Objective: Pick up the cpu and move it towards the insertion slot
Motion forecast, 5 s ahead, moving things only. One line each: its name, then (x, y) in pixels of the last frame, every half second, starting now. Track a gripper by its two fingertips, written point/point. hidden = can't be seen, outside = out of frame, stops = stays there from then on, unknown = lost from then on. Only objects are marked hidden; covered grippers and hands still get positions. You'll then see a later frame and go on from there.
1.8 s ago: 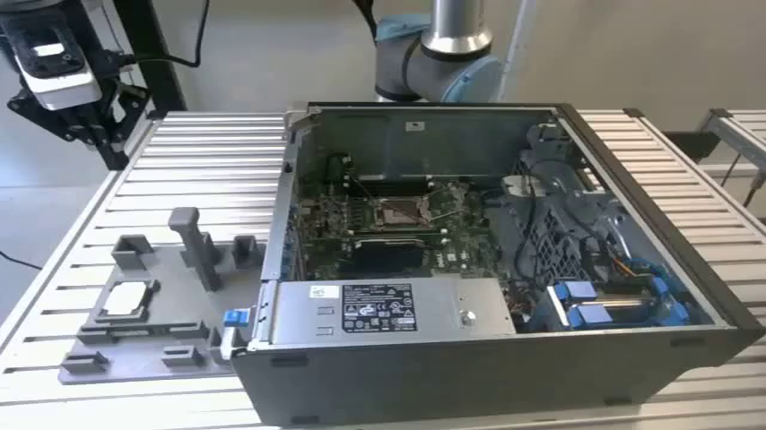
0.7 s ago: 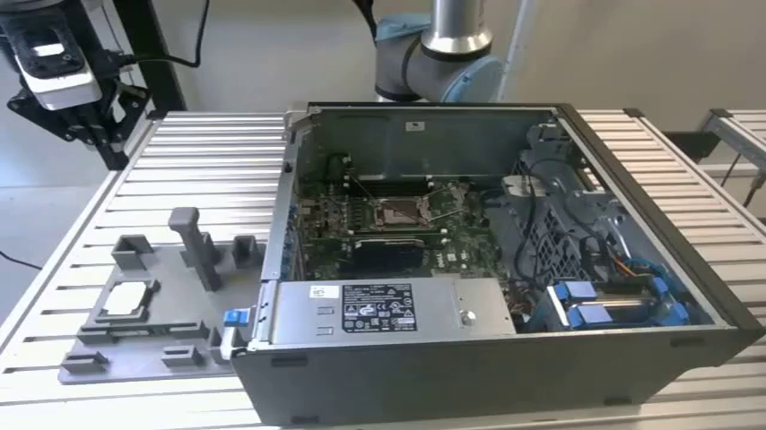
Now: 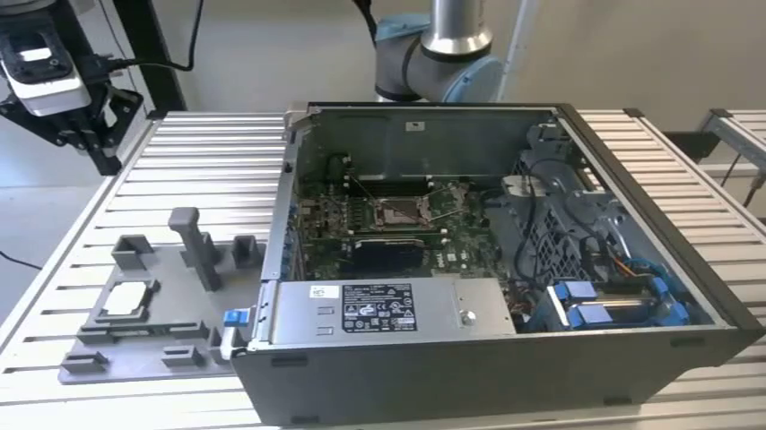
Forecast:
black two-finger gripper: (105, 173)/(116, 171) (93, 179)/(104, 177) (85, 184)/(95, 182) (80, 189)/(92, 186) (76, 193)/(88, 190) (71, 196)/(86, 193) (63, 195)/(91, 193) (55, 194)/(97, 193) (47, 194)/(102, 192) (47, 196)/(104, 195) (50, 199)/(106, 198)

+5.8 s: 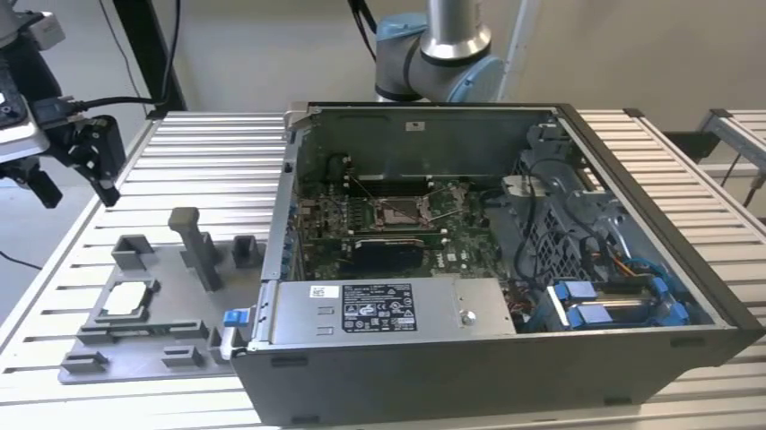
black two-finger gripper: (54, 204)/(109, 203) (57, 209)/(112, 208) (60, 214)/(115, 212) (63, 219)/(117, 216) (66, 223)/(120, 220) (69, 227)/(122, 225) (73, 233)/(124, 231) (74, 238)/(125, 236) (75, 242)/(127, 240) (79, 249)/(129, 247) (81, 257)/(131, 254)

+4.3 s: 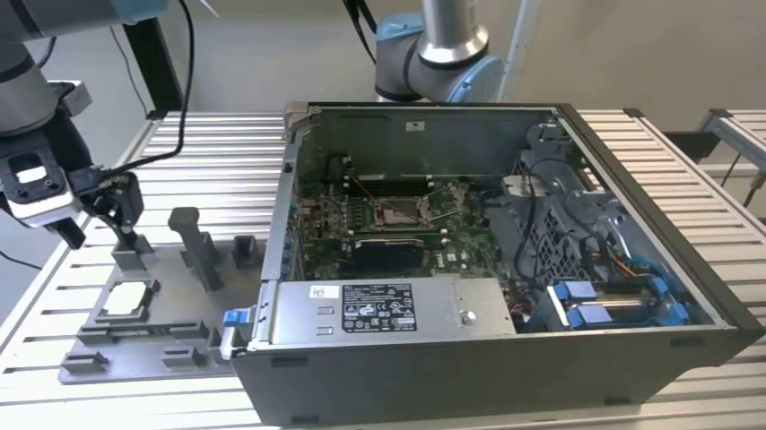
black two-finger gripper: (78, 246)/(128, 244) (80, 254)/(130, 251) (82, 260)/(132, 258) (84, 266)/(134, 264) (87, 272)/(135, 269) (89, 277)/(137, 275) (91, 282)/(139, 279) (93, 286)/(140, 283) (94, 290)/(141, 287) (96, 294)/(143, 291) (98, 298)/(144, 295)

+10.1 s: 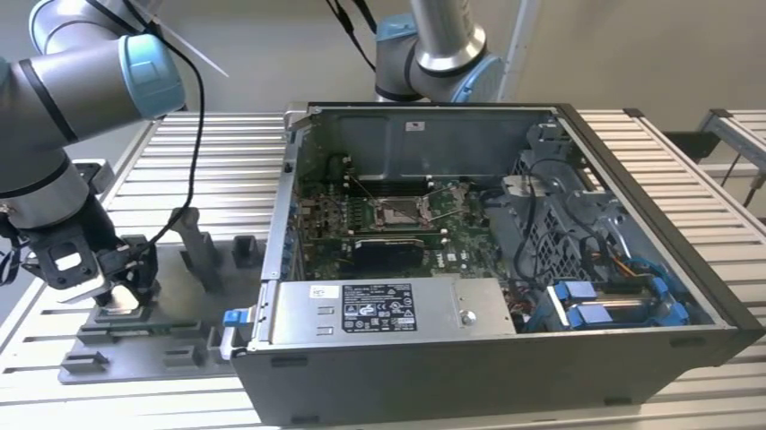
square silver CPU chip: (123, 297) (123, 297) (122, 296) (118, 292) (113, 287) (109, 282) (104, 276) (97, 268) (90, 259) (83, 249) (73, 237)
black two-finger gripper: (105, 305)/(144, 302) (105, 305)/(144, 302) (104, 303)/(143, 301) (100, 298)/(139, 295) (95, 292)/(135, 290) (91, 287)/(130, 284) (86, 281)/(126, 278) (79, 273)/(121, 270) (72, 263)/(115, 261) (64, 253)/(108, 251) (54, 241)/(99, 239)

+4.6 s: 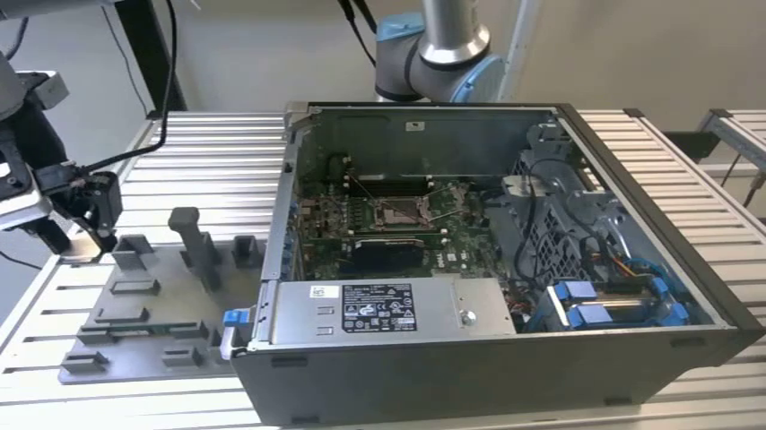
square silver CPU chip: (81, 247) (72, 235) (62, 222) (52, 211) (44, 201) (37, 191) (28, 182) (25, 177) (25, 176) (30, 176) (55, 175)
black two-finger gripper: (62, 251)/(107, 248) (52, 238)/(98, 236) (42, 225)/(89, 224) (32, 213)/(80, 212) (24, 203)/(74, 202) (15, 193)/(67, 192) (7, 184)/(60, 183) (4, 180)/(57, 179) (4, 179)/(57, 178) (9, 178)/(62, 177) (33, 178)/(85, 177)

